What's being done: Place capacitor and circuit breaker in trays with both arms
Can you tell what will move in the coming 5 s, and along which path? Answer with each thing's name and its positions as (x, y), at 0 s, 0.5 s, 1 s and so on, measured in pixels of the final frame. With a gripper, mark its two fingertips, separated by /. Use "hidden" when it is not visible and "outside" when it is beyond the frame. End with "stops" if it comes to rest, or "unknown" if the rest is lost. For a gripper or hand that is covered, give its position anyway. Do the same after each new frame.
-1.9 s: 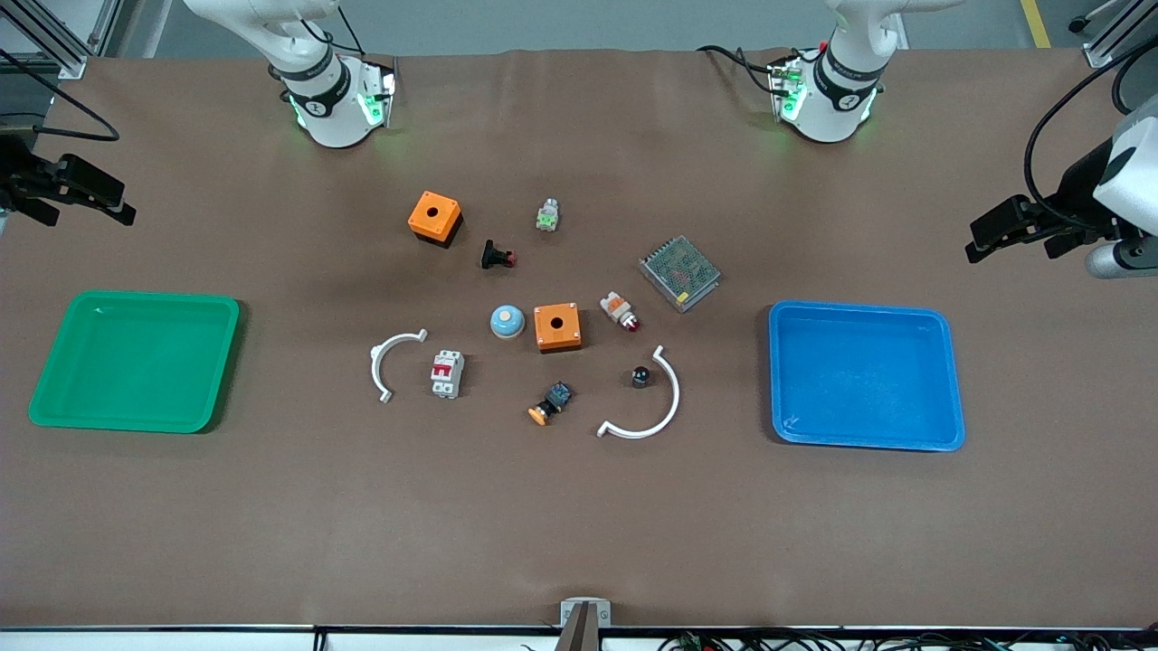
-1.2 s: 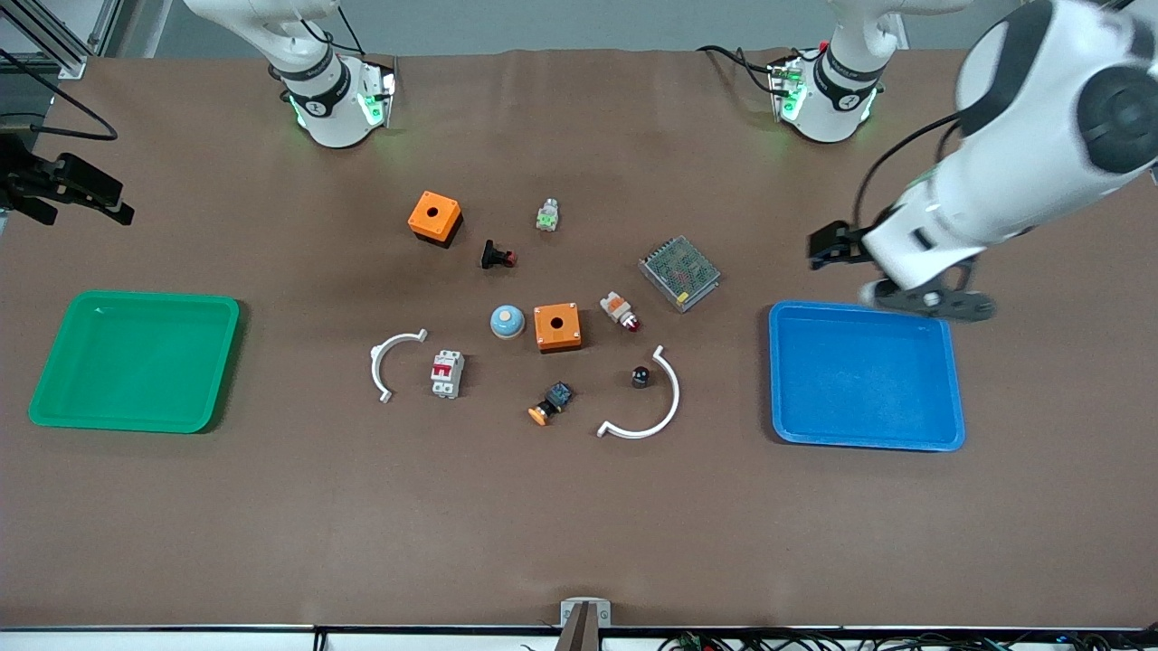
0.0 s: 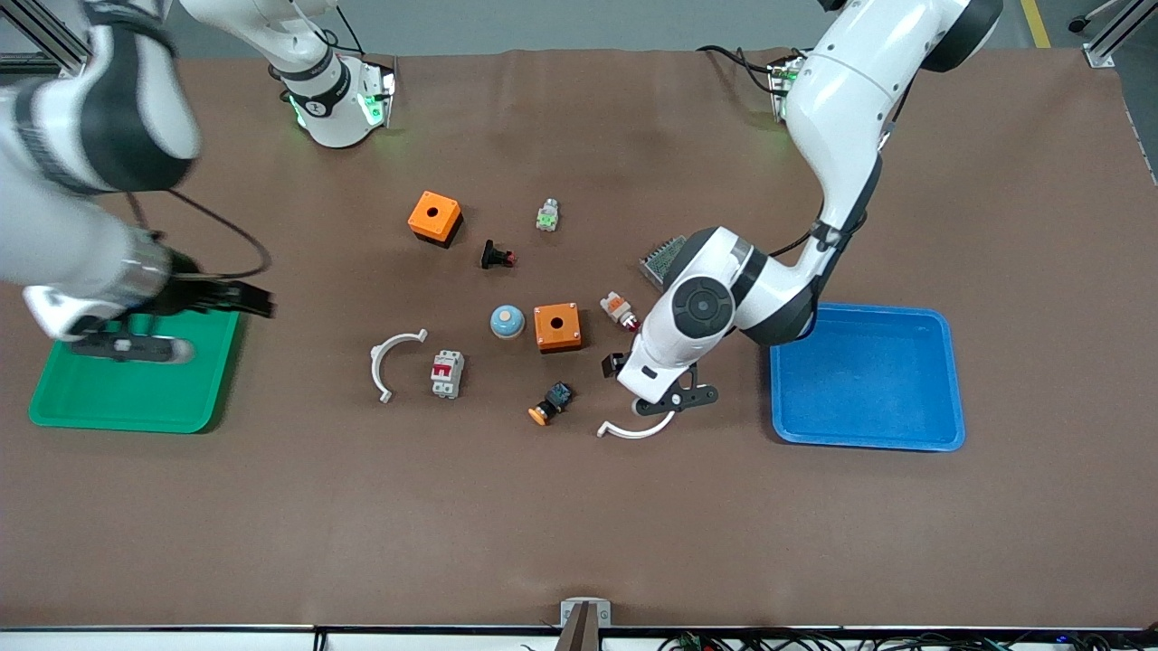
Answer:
white circuit breaker with red switch: (447, 374) (447, 374) (447, 374) (447, 374) (447, 374) (441, 375) (389, 381) (253, 367) (130, 354) stops
robot's left gripper: (617, 372)/(665, 364) (617, 379)/(661, 368) (627, 379)/(650, 373) (631, 380)/(647, 376) (704, 381)/(723, 374) (840, 369)/(859, 363) (871, 375)/(889, 371) (868, 379)/(885, 375) (860, 386)/(877, 382) (857, 384)/(889, 378) (887, 345)/(943, 339)
robot's right gripper: (209, 306)/(268, 310) (350, 332)/(404, 339) (393, 365)/(442, 372) (409, 374)/(456, 380) (420, 372)/(464, 378) (435, 373)/(461, 376) (382, 380)/(402, 385) (215, 374)/(236, 377) (122, 354)/(142, 355) stops

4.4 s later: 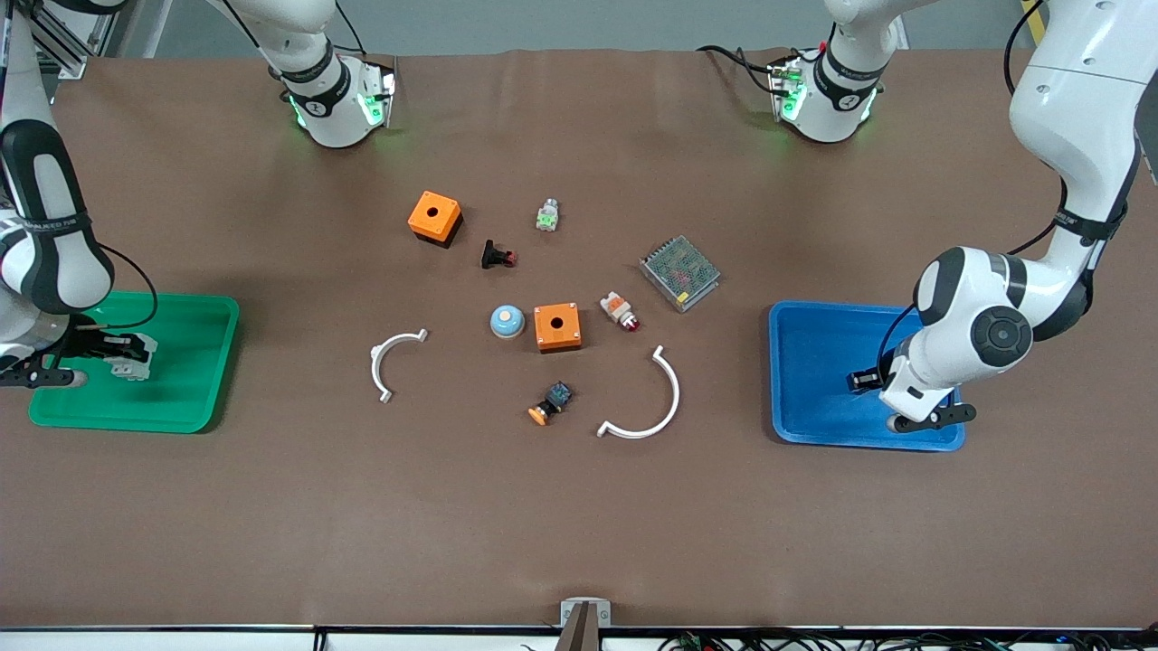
robot's left gripper: (856, 387)/(882, 382) (877, 355)/(932, 347) (940, 296)/(1000, 291) (1007, 254)/(1079, 246) (1007, 254)/(1079, 247) (1006, 254)/(1078, 247) (987, 256)/(1061, 250) (990, 256)/(1064, 250) (997, 250)/(1073, 244) stops
robot's right gripper: (124, 357)/(143, 357) (125, 356)/(144, 356) (109, 359)/(150, 358) (94, 360)/(150, 360) (120, 334)/(183, 336) (98, 300)/(165, 301) (108, 304)/(175, 303) (83, 308)/(152, 307) (80, 273)/(149, 271) (71, 232)/(141, 230) (62, 220)/(134, 219)

